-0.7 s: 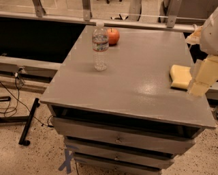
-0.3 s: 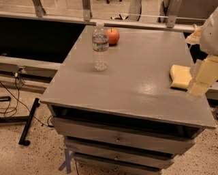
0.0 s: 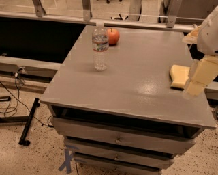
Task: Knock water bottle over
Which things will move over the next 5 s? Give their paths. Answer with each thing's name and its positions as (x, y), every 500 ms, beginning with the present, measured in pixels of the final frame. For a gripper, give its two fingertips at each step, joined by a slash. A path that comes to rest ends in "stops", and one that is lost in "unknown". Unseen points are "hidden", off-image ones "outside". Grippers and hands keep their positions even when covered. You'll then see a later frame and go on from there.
clear plastic water bottle: (100, 47) (100, 47) (100, 47) (100, 47) (100, 47) (100, 47) (101, 46) (102, 43) (106, 38) (106, 37) (104, 43)
robot gripper with yellow fingers: (187, 97)/(183, 40) (162, 93)/(159, 41) (141, 86)/(141, 39) (122, 77)/(125, 34) (103, 67)/(110, 29) (96, 66)/(103, 36) (95, 60)/(101, 44) (96, 56)/(102, 46) (102, 52)/(106, 42) (106, 52)/(108, 42) (108, 57)/(108, 47)

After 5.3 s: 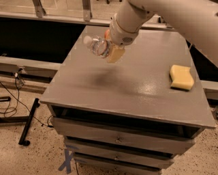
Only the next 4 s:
clear plastic water bottle: (103, 48) (101, 57) (99, 66) (99, 70) (100, 74) (98, 65) (97, 63) stops
robot gripper with yellow fingers: (109, 62)/(108, 50) (108, 68)/(106, 57) (107, 75)/(105, 63) (106, 78)/(104, 66) (111, 83)/(99, 63) (117, 89)/(95, 54) (121, 88)/(97, 47) (128, 81)/(112, 40) (140, 73)/(133, 32)

